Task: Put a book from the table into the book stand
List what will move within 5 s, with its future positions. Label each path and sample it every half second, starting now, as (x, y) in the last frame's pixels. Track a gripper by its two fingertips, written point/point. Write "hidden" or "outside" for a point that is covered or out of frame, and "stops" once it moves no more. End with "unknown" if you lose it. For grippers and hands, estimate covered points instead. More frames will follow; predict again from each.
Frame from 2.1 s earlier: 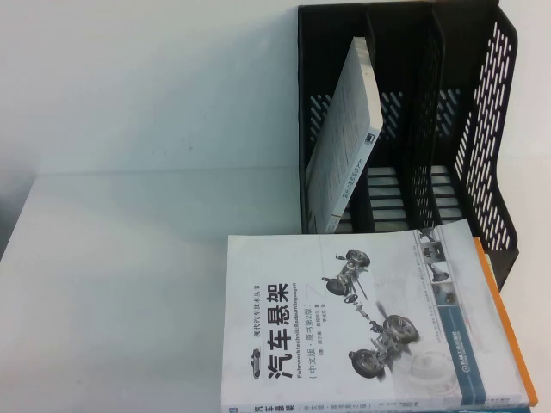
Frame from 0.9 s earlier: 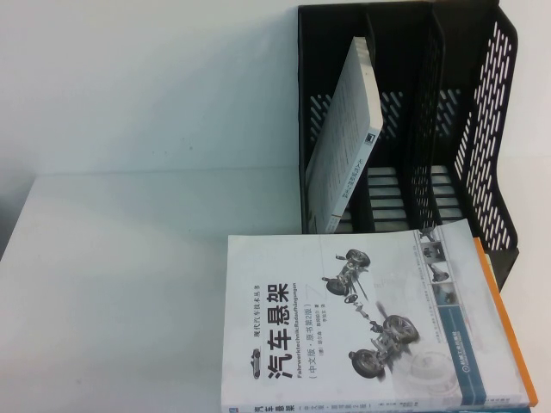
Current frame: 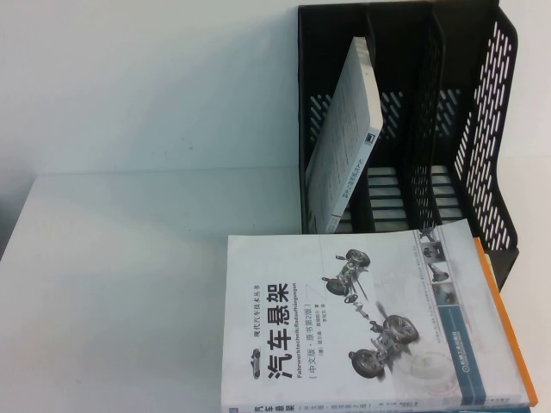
white car suspension book: (366, 317) (366, 317) (366, 317) (366, 317) (365, 317) (360, 316) (333, 312) (321, 311) (311, 307) (301, 281) (286, 213)
robot's left gripper: outside outside outside (71, 366)/(71, 366) (149, 364)/(150, 363) (167, 364)/(184, 349) (172, 377)/(205, 341) (208, 355)/(236, 319) (236, 360)/(256, 335) (231, 295)/(237, 279) (216, 204)/(219, 197)
robot's right gripper: outside outside outside outside (544, 332)/(545, 332) (500, 337)/(500, 337) (472, 327)/(473, 327) (463, 323)/(463, 323) (445, 325)/(446, 325) (454, 325)/(454, 325) (455, 326)/(455, 326)

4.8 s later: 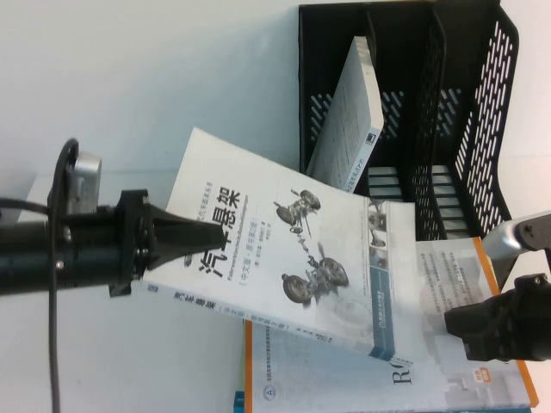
white car suspension book: (290, 250) (281, 158) (300, 61) (381, 5) (394, 10) (280, 33) (287, 67) (359, 35) (384, 49) (368, 83) (344, 95)
thin pale gray book: (343, 140) (343, 140) (343, 140) (343, 140) (343, 140) (343, 140) (343, 140) (343, 140) (343, 140) (336, 141) (322, 142)
robot's left gripper: (220, 242)/(222, 235) (199, 142)/(203, 134) (169, 12)/(174, 1) outside outside outside outside outside outside (295, 34)/(306, 29) (280, 40)/(290, 34)
robot's right gripper: (454, 326)/(455, 326) (468, 304)/(469, 303) outside outside outside outside outside outside outside outside outside

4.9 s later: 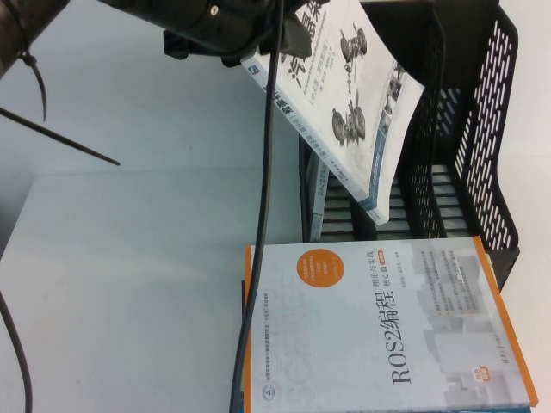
white car suspension book: (341, 93) (354, 101) (368, 109) (366, 100) (377, 109) (397, 123) (414, 127) (430, 131) stops
thin pale gray book: (322, 142) (322, 142) (322, 142) (320, 142) (330, 142) (339, 142) (342, 142) stops
robot's left gripper: (281, 42)/(292, 37) outside (341, 25)/(354, 25) (308, 43)/(321, 43) (344, 24)/(357, 21) (367, 75)/(379, 72) (373, 70)/(408, 62) outside outside (208, 89)/(208, 89) (250, 65)/(250, 65)

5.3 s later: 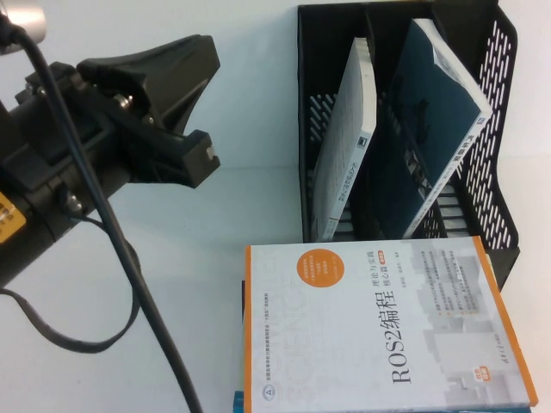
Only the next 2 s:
robot's left gripper: (203, 47)/(204, 47) (204, 52)/(204, 52) outside outside outside

